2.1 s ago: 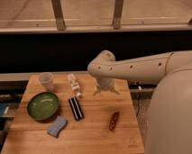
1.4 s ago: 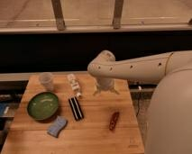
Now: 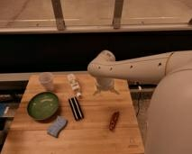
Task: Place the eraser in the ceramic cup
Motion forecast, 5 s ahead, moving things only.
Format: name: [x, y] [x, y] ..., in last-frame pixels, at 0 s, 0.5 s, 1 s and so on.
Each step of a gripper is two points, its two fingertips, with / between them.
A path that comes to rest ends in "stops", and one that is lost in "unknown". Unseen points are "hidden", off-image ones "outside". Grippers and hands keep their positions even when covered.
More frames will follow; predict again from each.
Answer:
robot's right gripper: [95, 95]/[116, 93] [95, 95]/[116, 93] [81, 96]/[101, 90] [70, 103]/[88, 92] [70, 103]/[88, 92] [65, 106]/[82, 95] [66, 109]/[83, 98] [67, 111]/[83, 101] [67, 113]/[83, 103] [67, 112]/[83, 103] [66, 112]/[81, 103]

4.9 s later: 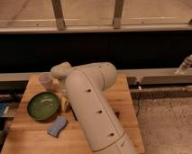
robot's right gripper: [66, 112]/[81, 102] [70, 110]/[78, 105] [73, 107]/[74, 106] stops

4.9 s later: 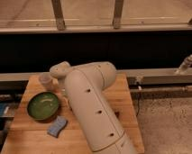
black eraser with white stripes: [77, 108] [77, 108] [75, 106] hidden hidden [67, 78] [68, 77] [66, 72] [60, 67] [56, 63] [51, 62]
robot's right gripper: [73, 107]/[74, 106] [72, 105]/[73, 105] [72, 104]/[73, 103] [71, 94]/[72, 93] [67, 81]/[68, 80] [65, 77]/[66, 76] [65, 76]/[66, 75] [62, 69]/[62, 68] [56, 64]/[57, 63] [51, 60]/[52, 59] [46, 59]/[47, 58]

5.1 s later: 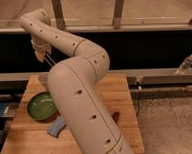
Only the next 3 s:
black eraser with white stripes: [50, 62] [46, 65] [43, 66] [43, 66] [43, 67] [43, 69] [43, 70]
robot's right gripper: [45, 59]/[46, 59] [41, 61]/[41, 60] [37, 62]/[38, 61] [37, 62]/[38, 61] [36, 63]/[36, 62] [37, 65]/[37, 64] [37, 68]/[38, 67]

